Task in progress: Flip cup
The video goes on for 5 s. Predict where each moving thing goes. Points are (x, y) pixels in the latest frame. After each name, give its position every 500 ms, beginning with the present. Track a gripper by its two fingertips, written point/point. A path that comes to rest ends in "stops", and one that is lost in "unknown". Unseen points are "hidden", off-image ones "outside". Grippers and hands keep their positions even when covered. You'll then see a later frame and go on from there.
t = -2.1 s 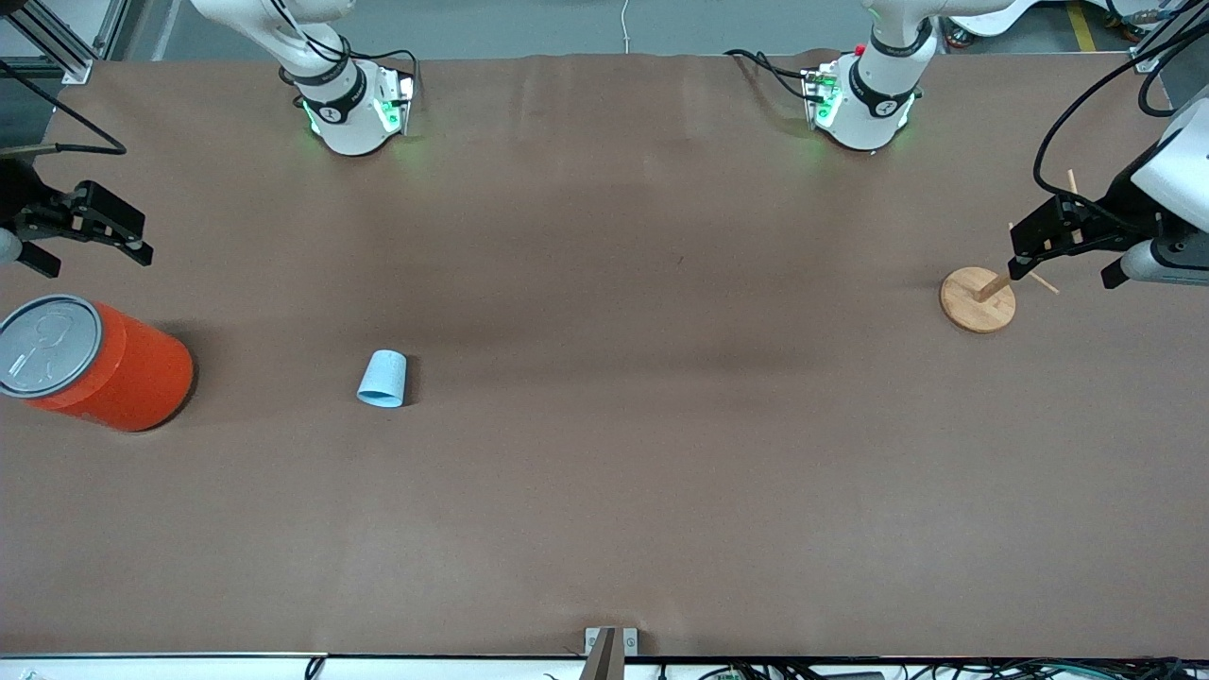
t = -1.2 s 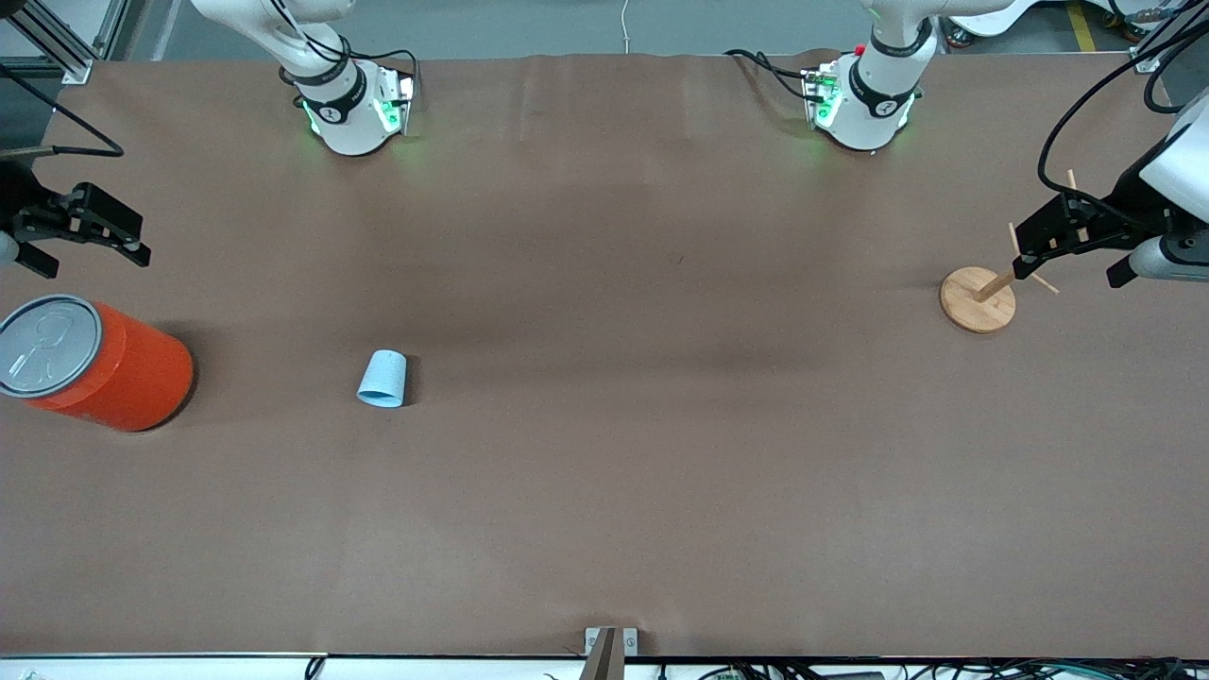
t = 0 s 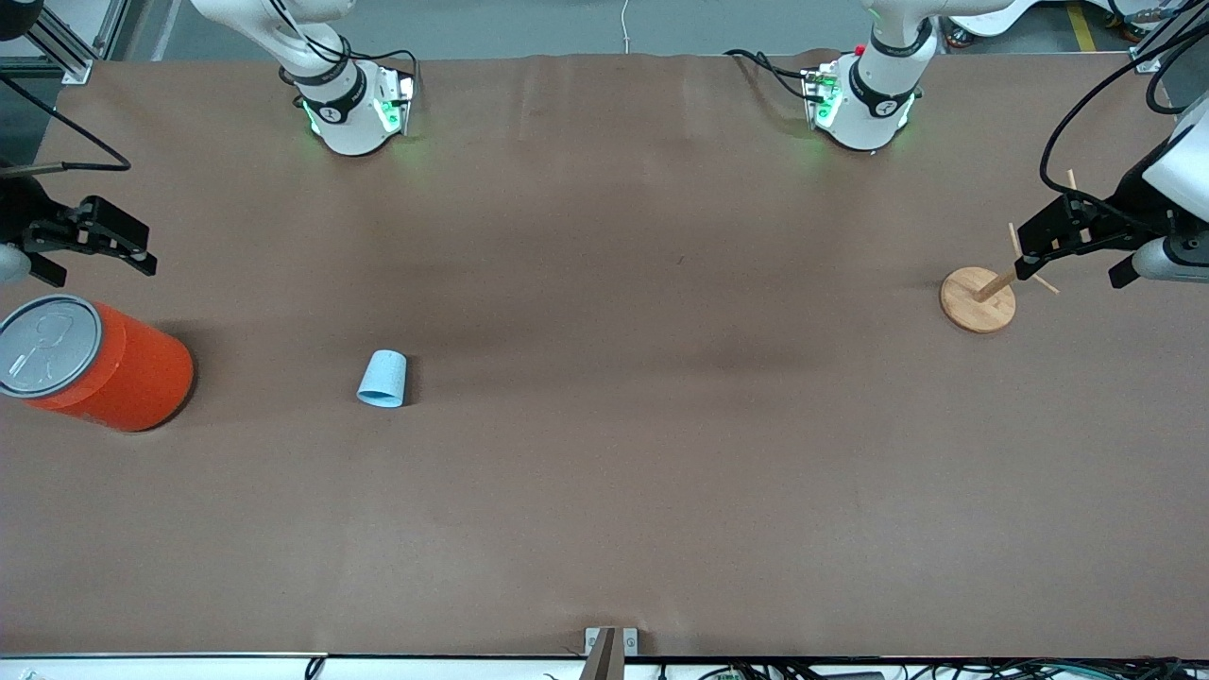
robot's left gripper: (1021, 274)/(1107, 282) (1021, 274)/(1107, 283) (1029, 277)/(1115, 284) (1015, 268)/(1099, 276) (1002, 278)/(1082, 286) (990, 291)/(1067, 298) (985, 298)/(1061, 306) (979, 311)/(1053, 318) stops
robot's right gripper: (67, 279)/(151, 268) (88, 289)/(168, 278) (190, 380)/(259, 369) (277, 422)/(338, 412) (329, 402)/(383, 393) (348, 370)/(400, 362) (344, 375)/(395, 368) (347, 381)/(397, 375) (350, 383)/(399, 376) (355, 384)/(401, 379) (361, 387)/(397, 382)

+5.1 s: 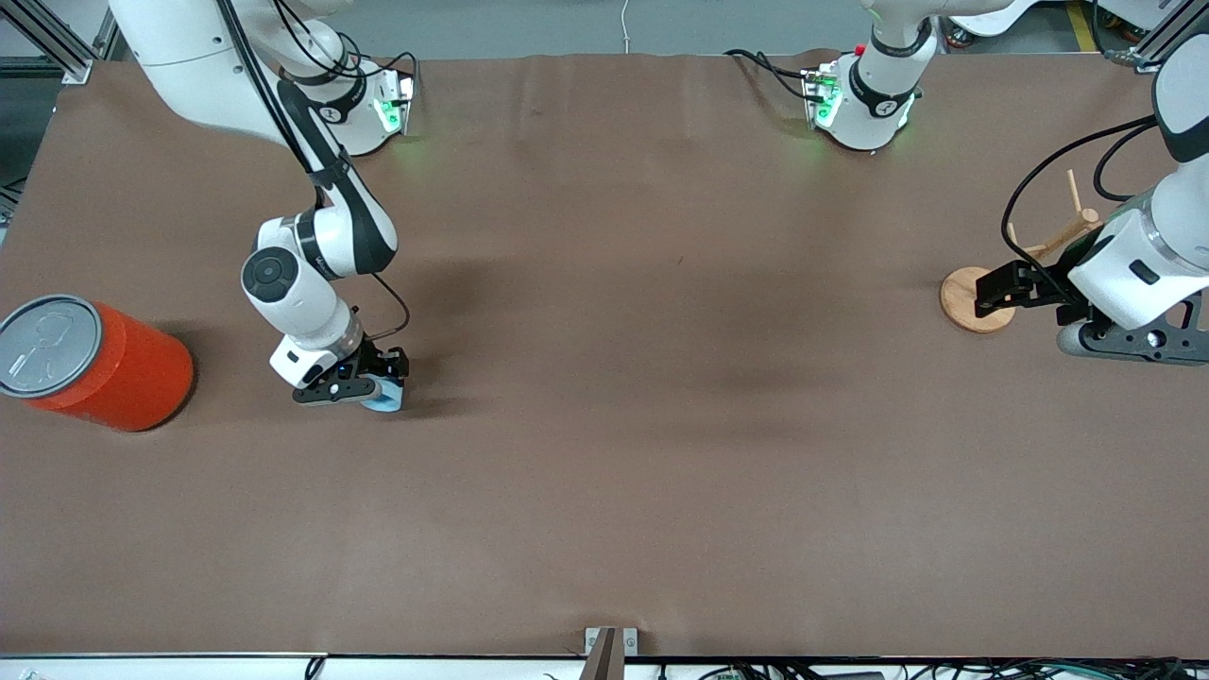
light blue cup: (383, 383) (430, 359) (477, 334) (519, 318) (555, 315) (595, 323) (603, 320) (611, 318) stops
robot's left gripper: (979, 311)/(1054, 318) (980, 311)/(1055, 318) (981, 312)/(1056, 319) (975, 320)/(1050, 327) (949, 349)/(1020, 357) (922, 392)/(987, 399) (893, 418)/(952, 421) (823, 407)/(878, 404) (761, 386)/(809, 378) (696, 363)/(741, 352) (646, 333)/(687, 323)
robot's right gripper: (361, 387)/(397, 383) (380, 376)/(417, 367) (445, 347)/(475, 322) (513, 320)/(532, 289) (552, 329)/(562, 296) (599, 339)/(603, 307) (619, 325)/(618, 294) (618, 325)/(616, 295) (619, 333)/(617, 291) (545, 357)/(552, 308) (354, 379)/(390, 325)

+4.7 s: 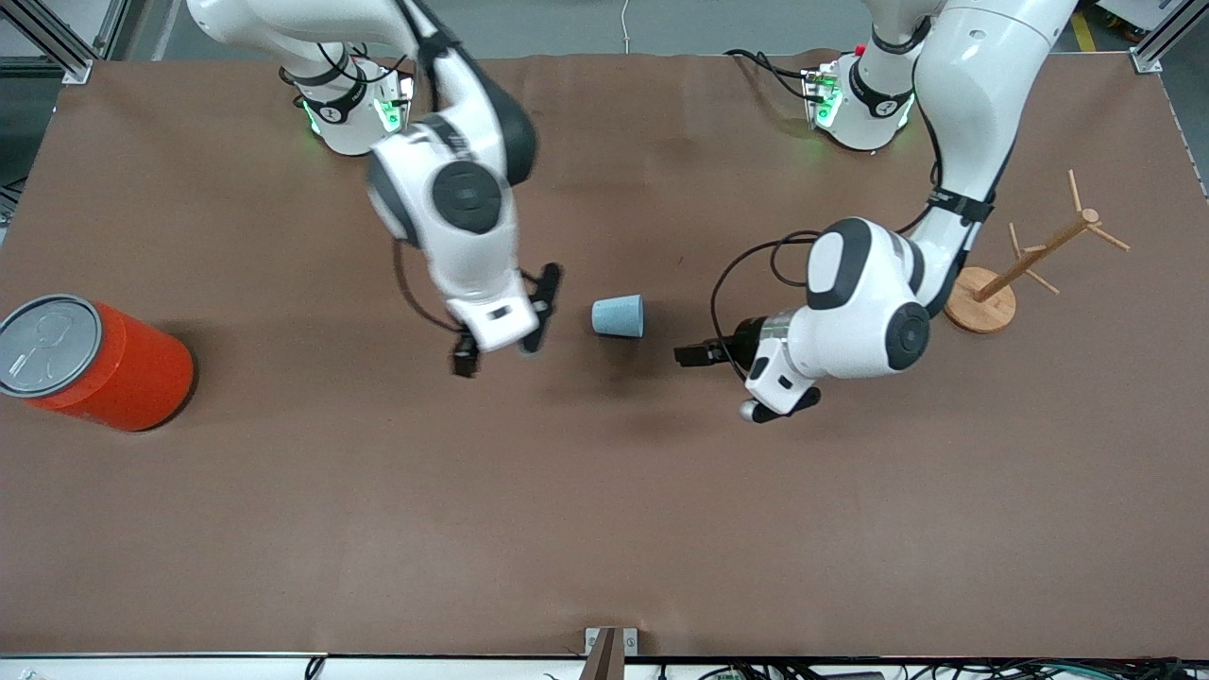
light blue cup: (618, 315) (618, 315) (618, 315) (618, 316) (618, 316) (618, 318) (626, 330) (680, 357) (796, 396) (893, 425) (921, 435)
robot's left gripper: (676, 354)/(719, 343) (638, 315)/(675, 309) (643, 285)/(670, 292) (635, 289)/(657, 302) (613, 304)/(631, 315) (610, 306)/(618, 313) (618, 316)/(619, 316) (670, 355)/(671, 356) (788, 394)/(790, 394) (882, 419)/(884, 420) (909, 438)/(911, 438)
robot's right gripper: (470, 366)/(489, 313) (265, 374)/(317, 325) (98, 288)/(169, 268) (37, 258)/(114, 250) (17, 258)/(99, 254) (18, 264)/(101, 261) (24, 255)/(105, 257) (12, 238)/(94, 240) stops

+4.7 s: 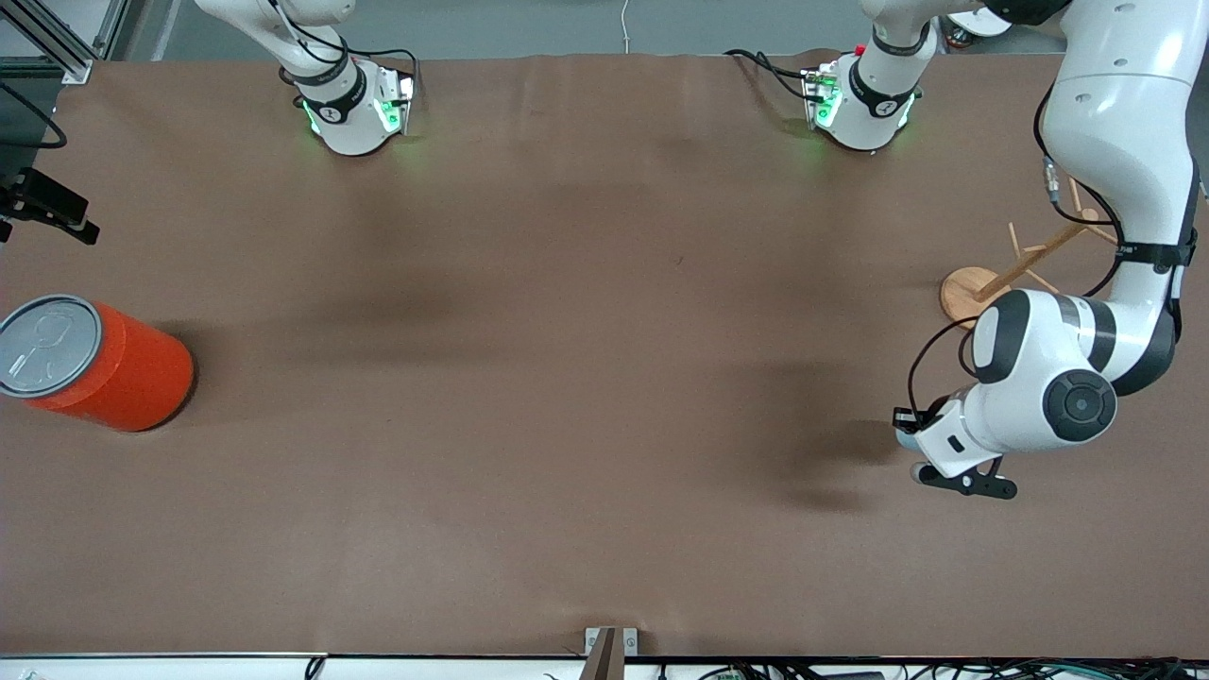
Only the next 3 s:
robot's left gripper: (907, 429)/(909, 429) (903, 442)/(905, 443) (900, 447)/(906, 447) (892, 451)/(923, 453) (910, 446)/(970, 449) (953, 399)/(1025, 400) (1021, 317)/(1104, 317)

